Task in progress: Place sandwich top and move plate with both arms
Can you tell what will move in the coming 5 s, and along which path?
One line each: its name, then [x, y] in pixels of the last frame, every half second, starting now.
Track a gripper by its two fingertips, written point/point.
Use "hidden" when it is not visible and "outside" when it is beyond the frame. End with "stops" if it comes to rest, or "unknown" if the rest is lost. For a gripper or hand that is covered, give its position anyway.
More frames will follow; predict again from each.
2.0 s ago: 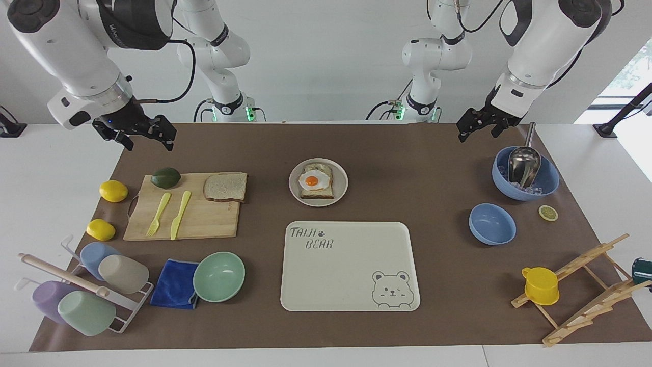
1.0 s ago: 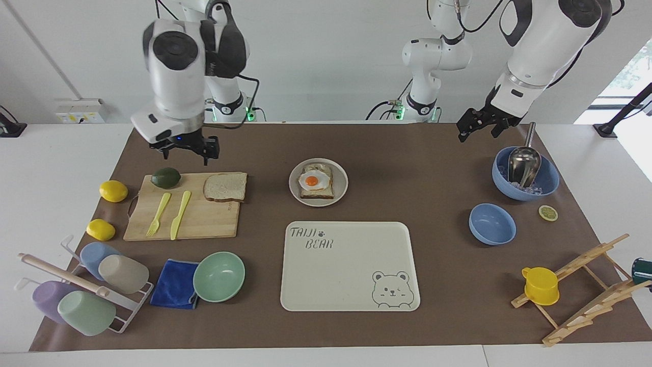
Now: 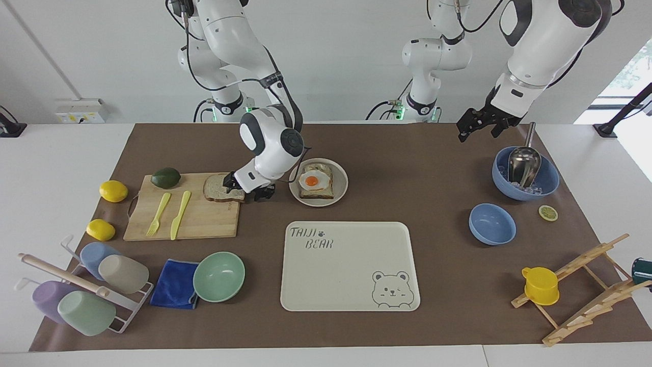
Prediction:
plain bread slice: [225, 187] [225, 187] [225, 187] [227, 187] [244, 177] [279, 167] [304, 174] [311, 178] [313, 179] [320, 179] [321, 179]
robot's right gripper: [229, 192]/[255, 199] [226, 186]/[252, 193] [229, 185]/[247, 190] [237, 185]/[240, 186] [250, 167]/[253, 168] [288, 155]/[290, 155] [312, 160]/[314, 160] [316, 168]/[318, 168] [322, 169]/[325, 169] [322, 167]/[340, 168] [298, 167]/[328, 169]

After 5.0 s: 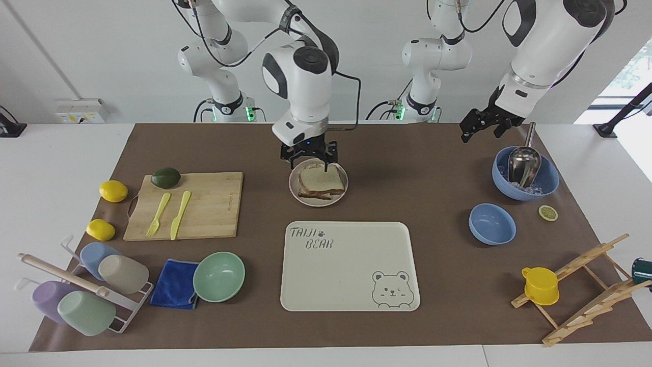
robot's left gripper: [467, 139]/[497, 134] [464, 146]/[494, 141] [430, 159]/[458, 157] [395, 177]/[421, 176] [366, 184]/[392, 184] [353, 183]/[378, 185] [347, 181]/[369, 183] [340, 178]/[358, 178] [343, 178]/[355, 178] [345, 179]/[347, 179] [346, 179]/[347, 179]
robot's right gripper: [294, 167]/[324, 170] [210, 155]/[244, 158] [149, 125]/[187, 127] [151, 136]/[189, 137] [142, 138]/[179, 139] [142, 143]/[178, 143] [138, 141]/[174, 142] [132, 138]/[168, 140] [133, 139]/[169, 140] stops

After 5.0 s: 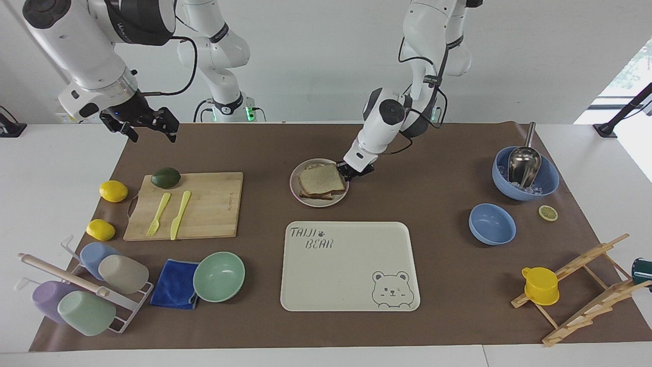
plain bread slice: [322, 179] [333, 180] [367, 207] [367, 246] [358, 254] [349, 254] stops
round white plate: [319, 182] [330, 183] [363, 208] [363, 247] [353, 256] [345, 255] stops
toast with fried egg: [317, 181] [328, 182] [360, 208] [361, 247] [351, 255] [343, 254] stops
robot's left gripper: [346, 179]/[347, 179] [358, 174]/[358, 174] [393, 196]/[394, 196] [393, 233]/[394, 233] [383, 245]/[384, 245] [376, 246]/[381, 245] [381, 245]/[406, 242] [449, 209]/[477, 203] [480, 153]/[510, 147] [470, 131]/[501, 128] [470, 140]/[501, 137]

